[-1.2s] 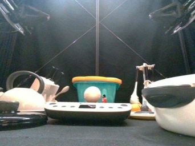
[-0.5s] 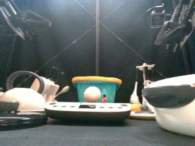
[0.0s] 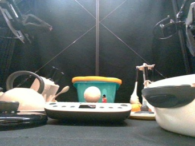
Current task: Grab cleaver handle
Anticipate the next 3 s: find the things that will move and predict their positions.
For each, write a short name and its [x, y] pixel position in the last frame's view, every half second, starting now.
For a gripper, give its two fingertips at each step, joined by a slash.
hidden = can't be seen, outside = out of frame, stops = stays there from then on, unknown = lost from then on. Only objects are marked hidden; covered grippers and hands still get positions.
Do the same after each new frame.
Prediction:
left gripper: [51, 28]/[51, 30] [52, 33]/[51, 36] [53, 38]/[52, 41] [54, 39]/[53, 41] [54, 42]/[53, 44] stops
right gripper: outside outside [186, 91]/[194, 91] [181, 99]/[193, 99] [180, 104]/[193, 105] [179, 107]/[193, 108] [178, 110]/[192, 110]

